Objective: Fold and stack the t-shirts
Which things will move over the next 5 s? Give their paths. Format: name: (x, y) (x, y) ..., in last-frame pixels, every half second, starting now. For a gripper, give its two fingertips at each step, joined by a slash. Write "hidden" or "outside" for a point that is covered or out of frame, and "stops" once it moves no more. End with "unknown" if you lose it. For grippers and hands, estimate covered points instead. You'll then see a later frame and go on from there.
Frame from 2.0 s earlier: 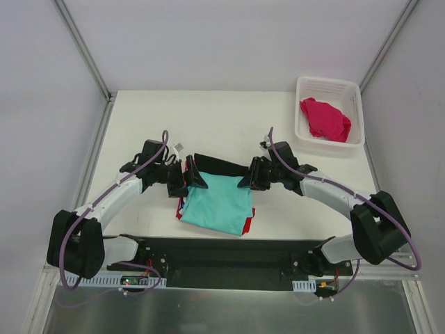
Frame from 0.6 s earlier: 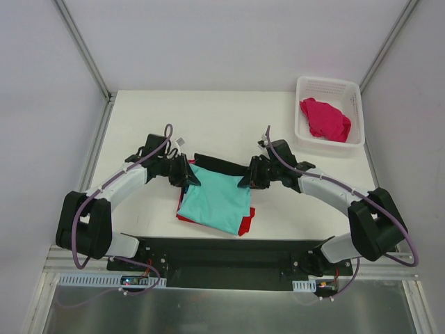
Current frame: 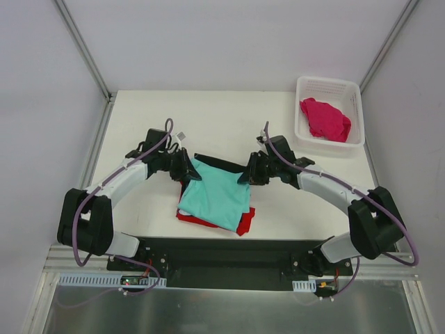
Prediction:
teal t-shirt: (216, 195) (217, 191) (217, 188) stops
robot's left gripper: (200, 177)/(201, 177) (201, 175)/(202, 174) (200, 173)/(201, 173) (198, 171)/(199, 171) (197, 171)/(198, 170) (188, 174)/(202, 165) (179, 153)/(196, 145) (197, 157)/(207, 147) (203, 150)/(209, 140) (204, 150)/(209, 140) (203, 163)/(208, 151)
robot's right gripper: (238, 181)/(240, 182) (236, 175)/(238, 176) (237, 170)/(239, 171) (238, 166)/(240, 167) (236, 166)/(240, 167) (235, 167)/(248, 169) (244, 152)/(256, 153) (235, 158)/(245, 161) (237, 150)/(249, 152) (233, 148)/(243, 151) (232, 164)/(242, 169)

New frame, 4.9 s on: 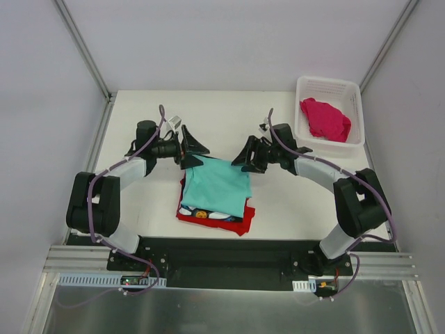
robot's left gripper: (204, 161)/(209, 149) (195, 166)/(202, 155) (191, 155)/(199, 145) (205, 175)/(211, 165) (209, 175)/(210, 174) (207, 183)/(207, 183) (195, 182)/(196, 182) (196, 174)/(196, 174) (202, 198)/(202, 198) (198, 204)/(198, 204) (196, 181)/(196, 180)
robot's right gripper: (232, 163)/(242, 168) (235, 165)/(245, 169) (242, 154)/(253, 156) (233, 175)/(243, 178) (230, 178)/(232, 179) (230, 184)/(231, 184) (247, 183)/(248, 184) (236, 186)/(237, 186) (230, 202)/(231, 203) (236, 205)/(238, 205) (237, 188)/(238, 188)

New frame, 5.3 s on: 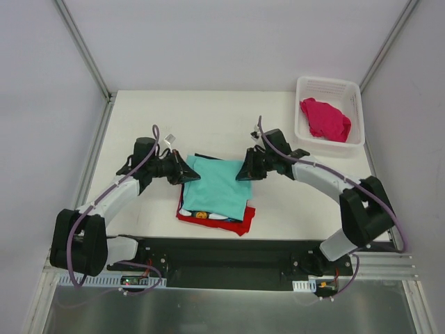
robot's left gripper: (200, 176)/(200, 175) (205, 157)/(205, 157) (205, 165)/(205, 165) (197, 169)/(198, 169) (187, 159)/(187, 159) (170, 194)/(189, 185) (151, 202)/(174, 192) (129, 194)/(152, 179) (121, 194)/(144, 177) (124, 194)/(147, 178) (141, 196)/(163, 183)
robot's right gripper: (236, 178)/(237, 178) (234, 160)/(235, 160) (240, 164)/(241, 164) (245, 169)/(246, 170) (258, 166)/(261, 166) (255, 210)/(276, 211) (245, 214)/(269, 210) (234, 220)/(258, 214) (227, 229)/(250, 222) (207, 215)/(232, 207) (206, 216)/(229, 209)

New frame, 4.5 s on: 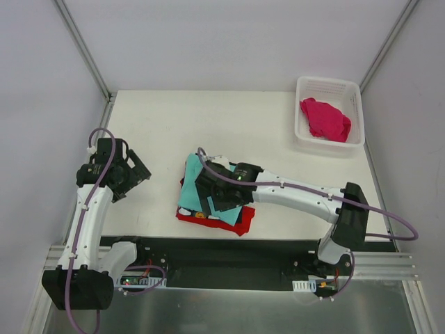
teal t-shirt: (214, 189) (214, 189) (214, 189) (215, 189) (216, 187) (213, 182) (209, 163) (202, 143) (199, 135) (198, 130) (198, 130)
black printed t-shirt: (215, 189) (215, 189) (215, 189) (215, 189) (215, 188) (212, 184) (208, 165) (201, 146) (199, 137) (197, 133) (197, 133)
red t-shirt: (216, 199) (216, 199) (216, 199) (216, 198) (216, 196) (213, 191) (209, 173) (202, 153) (200, 145) (199, 141) (199, 141)
robot's left gripper: (124, 194)/(147, 178) (142, 197)/(164, 183) (141, 200)/(164, 188) (140, 199)/(163, 187) (140, 199)/(163, 187) (139, 198)/(163, 186) (139, 197)/(162, 186) (138, 195)/(161, 183) (137, 195)/(161, 183) (153, 185)/(174, 174) (212, 155)/(232, 151)
robot's right gripper: (209, 211)/(233, 204) (203, 221)/(227, 212) (204, 244)/(228, 236) (204, 238)/(227, 231) (209, 231)/(231, 226) (208, 226)/(231, 220) (206, 201)/(227, 196) (197, 172)/(219, 169) (193, 162)/(214, 161) (212, 168)/(234, 167) (249, 173)/(274, 174)

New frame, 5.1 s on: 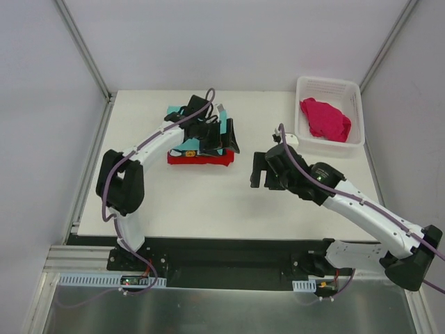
teal t-shirt: (198, 130) (198, 130) (196, 130) (188, 129) (165, 126) (140, 122) (137, 122) (134, 122) (133, 121) (134, 120) (134, 117)
black printed t-shirt: (197, 133) (197, 133) (195, 133) (188, 132) (165, 129) (142, 126) (139, 126) (137, 125) (136, 125) (137, 123) (137, 119)
red t-shirt: (199, 141) (199, 141) (197, 141) (190, 140) (168, 137) (145, 134) (143, 134) (140, 133) (140, 132) (140, 131) (140, 127)
robot's left gripper: (220, 154)/(239, 150) (250, 147)/(267, 144) (242, 156)/(259, 153) (229, 156)/(247, 154) (200, 152)/(220, 150) (166, 148)/(187, 144) (161, 133)/(184, 128) (133, 168)/(157, 164) (136, 169)/(159, 164) (139, 149)/(161, 144) (141, 147)/(162, 142)
robot's right gripper: (252, 178)/(278, 179) (257, 182)/(283, 183) (260, 185)/(286, 186) (260, 185)/(286, 186) (260, 185)/(286, 187) (260, 186)/(287, 187) (258, 187)/(284, 188) (257, 190)/(282, 191) (260, 191)/(286, 192) (261, 191)/(287, 192) (267, 191)/(292, 193)

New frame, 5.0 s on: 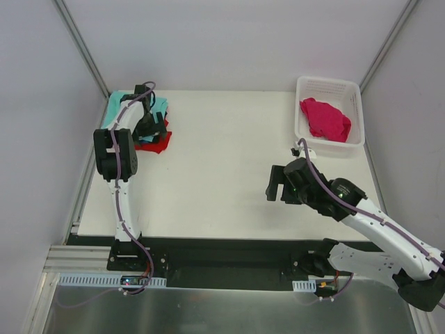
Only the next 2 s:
teal t-shirt: (134, 116) (132, 105) (132, 100) stops
black printed t-shirt: (137, 118) (134, 108) (134, 103) stops
red t-shirt: (140, 126) (138, 116) (137, 112) stops
robot's left gripper: (141, 146)/(162, 141) (139, 132)/(160, 127) (139, 126)/(160, 121) (140, 123)/(160, 118) (141, 146)/(163, 137)
robot's right gripper: (267, 191)/(293, 193) (272, 194)/(298, 196) (275, 196)/(301, 197) (279, 196)/(305, 198) (272, 191)/(298, 192)

